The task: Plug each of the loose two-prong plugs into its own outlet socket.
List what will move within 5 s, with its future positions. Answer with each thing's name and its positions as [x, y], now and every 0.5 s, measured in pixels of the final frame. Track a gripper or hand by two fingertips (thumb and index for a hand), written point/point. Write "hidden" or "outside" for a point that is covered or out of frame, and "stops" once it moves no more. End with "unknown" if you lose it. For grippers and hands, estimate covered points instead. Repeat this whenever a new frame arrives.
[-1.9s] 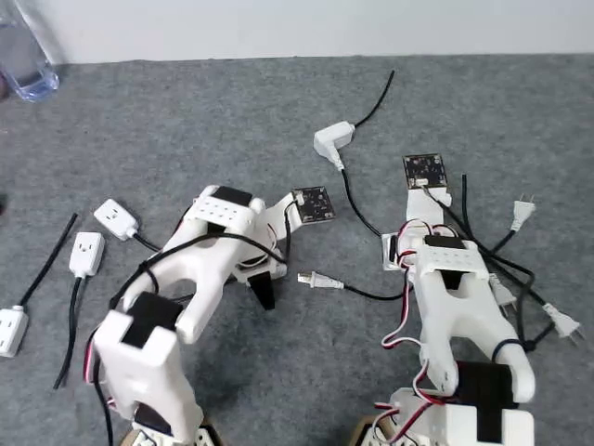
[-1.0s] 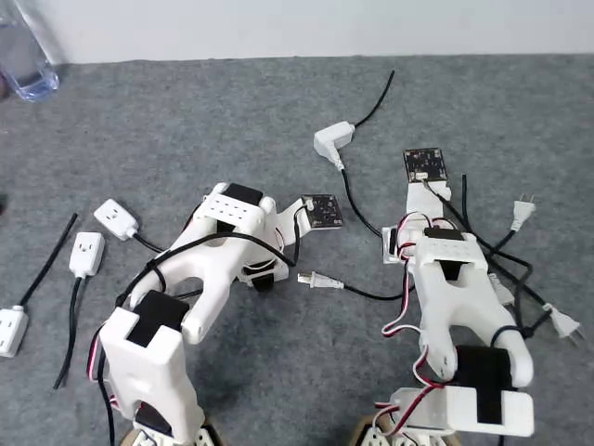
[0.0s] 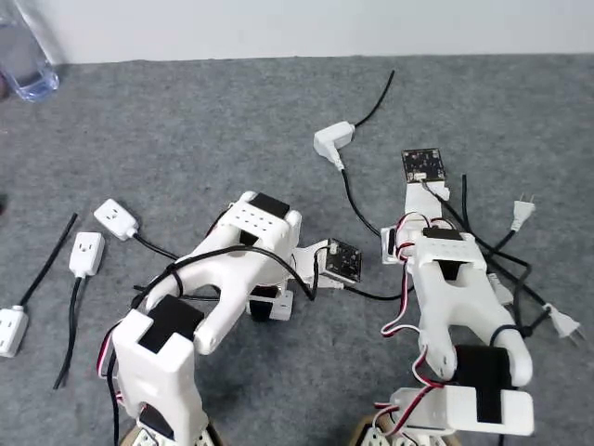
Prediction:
white two-prong plug with black cord: [330, 282] [330, 282] [330, 282] [330, 282] [330, 282] [330, 282] [330, 282] [323, 270] [320, 284] [317, 298] [314, 304]
left gripper: [260, 321]/[264, 288] [262, 327]/[265, 287] [262, 317]/[257, 282] [258, 283]/[236, 269] [165, 197]/[126, 204] [187, 244]/[143, 249] [193, 233]/[144, 243] stops
right gripper: [400, 267]/[430, 267] [399, 266]/[429, 266] [398, 266]/[428, 266] [398, 266]/[428, 266] [399, 267]/[429, 267] [360, 270]/[386, 247] [329, 297]/[334, 269] [317, 278]/[322, 260] [313, 292]/[317, 274] [309, 306]/[313, 288] [306, 311]/[311, 294]

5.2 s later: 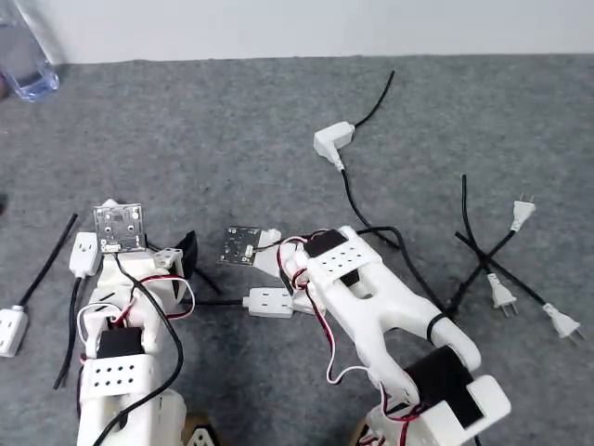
white two-prong plug with black cord: [314, 304] [311, 303] [309, 298] [306, 294] hidden [316, 267] hidden hidden hidden hidden hidden
left gripper: [194, 230]/[144, 243] [194, 230]/[144, 243] [194, 231]/[145, 244] [195, 232]/[147, 244] [273, 262]/[232, 251] [257, 189]/[246, 198] [263, 201]/[253, 210] [269, 213]/[260, 221] [276, 226]/[266, 233] [265, 229]/[257, 236] [255, 232]/[247, 240]
right gripper: [305, 311]/[311, 294] [300, 308]/[307, 292] [297, 303]/[306, 287] [294, 297]/[304, 282] [302, 269]/[314, 255] [302, 262]/[314, 247] [296, 263]/[308, 247] [291, 264]/[301, 248] [285, 265]/[295, 248] [282, 271]/[292, 253] [279, 277]/[289, 259]

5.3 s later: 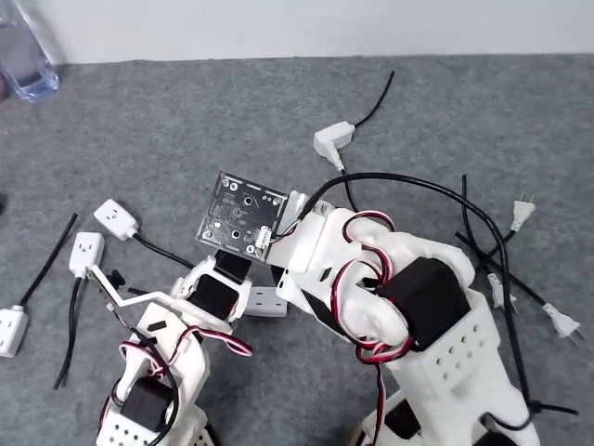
white two-prong plug with black cord: hidden hidden hidden hidden [303, 260] [288, 275] [278, 286] [276, 288] stops
left gripper: [249, 234]/[241, 242] [246, 230]/[239, 237] [247, 230]/[239, 237] [189, 181]/[179, 200] [144, 239]/[110, 277] [145, 264]/[114, 280] [140, 280]/[111, 283] [131, 280]/[104, 284] stops
right gripper: [278, 281]/[288, 262] [277, 276]/[287, 258] [280, 272]/[291, 254] [277, 258]/[287, 242] [297, 269]/[300, 250] [292, 286]/[287, 266] [290, 299]/[279, 278] stops

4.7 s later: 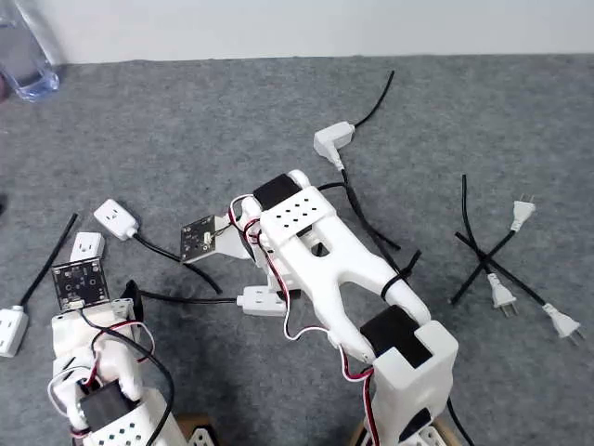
white outlet socket with black cord: [262, 301] [259, 302] [252, 301] [248, 300] [245, 299] [240, 294] [234, 288] [275, 238] [317, 187] [358, 137] [365, 113]
white two-prong plug with black cord: [278, 287] [271, 289] [261, 288] [257, 288] [255, 286] [254, 281] [252, 275] [298, 234] [343, 193] [388, 152] [389, 139]
left gripper: [131, 280]/[104, 284] [131, 280]/[104, 284] [131, 280]/[104, 284] [131, 280]/[104, 284] [99, 282]/[72, 292] [67, 286]/[42, 301] [51, 290]/[28, 307] [58, 286]/[33, 303] [64, 282]/[39, 299] [71, 278]/[45, 295] [73, 276]/[46, 295]
right gripper: [291, 298]/[279, 278] [284, 304]/[272, 282] [274, 306]/[262, 282] [268, 313]/[256, 284] [253, 317]/[247, 285] [242, 313]/[241, 280] [239, 308]/[238, 274] [275, 256]/[283, 226] [312, 203]/[329, 177] [348, 151]/[375, 129] [353, 127]/[381, 111]

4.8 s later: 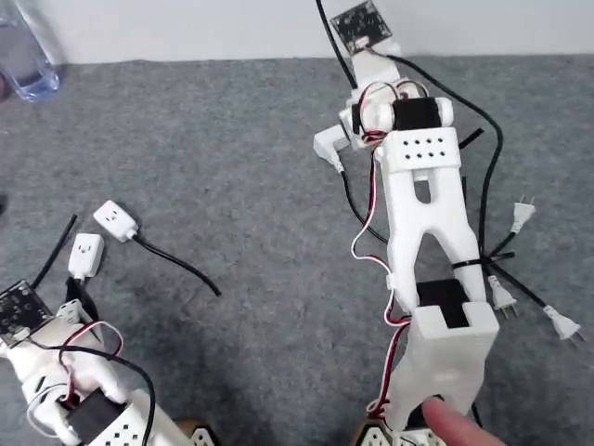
white outlet socket with black cord: [367, 116] [363, 110] [355, 131] [352, 141] [352, 140] [353, 142] stops
white two-prong plug with black cord: [393, 142] [383, 136] [370, 152] [368, 160] [369, 159] stops
left gripper: [71, 277]/[45, 295] [77, 276]/[49, 293] [80, 275]/[50, 293] [80, 275]/[50, 293] [90, 273]/[56, 289] [97, 270]/[61, 286] [103, 267]/[66, 283] [104, 267]/[67, 282] [113, 273]/[75, 286] [98, 266]/[56, 287] [44, 232]/[0, 288]
right gripper: [355, 130]/[383, 113] [350, 122]/[378, 107] [342, 143]/[369, 130] [339, 151]/[366, 139] [339, 147]/[369, 136] [351, 171]/[385, 157] [366, 203]/[403, 183] [365, 269]/[399, 249] [362, 316]/[392, 296] stops
human hand: [444, 444]/[429, 404] [434, 439]/[406, 359] [413, 437]/[371, 371] [364, 428]/[357, 383] outside outside outside outside outside outside outside

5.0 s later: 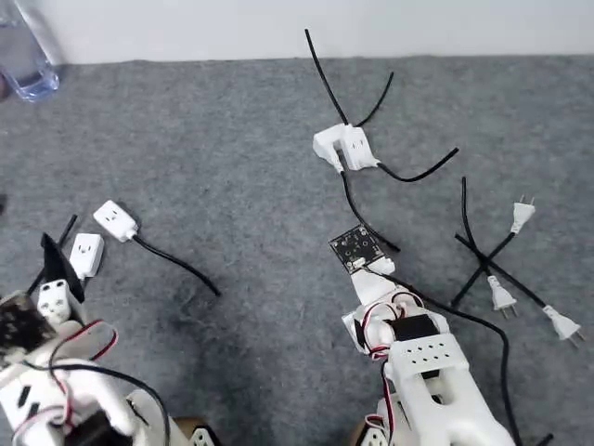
white outlet socket with black cord: [10, 327] [10, 327] [10, 327] [10, 327] [10, 327] [6, 282] [14, 224] [104, 203] [224, 241] [271, 255] [279, 262]
left gripper: [44, 232]/[0, 288] [19, 226]/[0, 260] outside outside [35, 344]/[0, 321] outside outside [131, 213]/[89, 211] [248, 247]/[208, 249] [294, 260]/[256, 266] [303, 265]/[264, 270]
right gripper: [361, 317]/[391, 298] [356, 321]/[385, 300] [356, 322]/[385, 302] [356, 322]/[385, 302] [356, 322]/[385, 302] [356, 322]/[385, 302] [352, 324]/[381, 303] [361, 321]/[391, 303] [387, 309]/[419, 297] [391, 305]/[424, 295] [392, 303]/[424, 293]

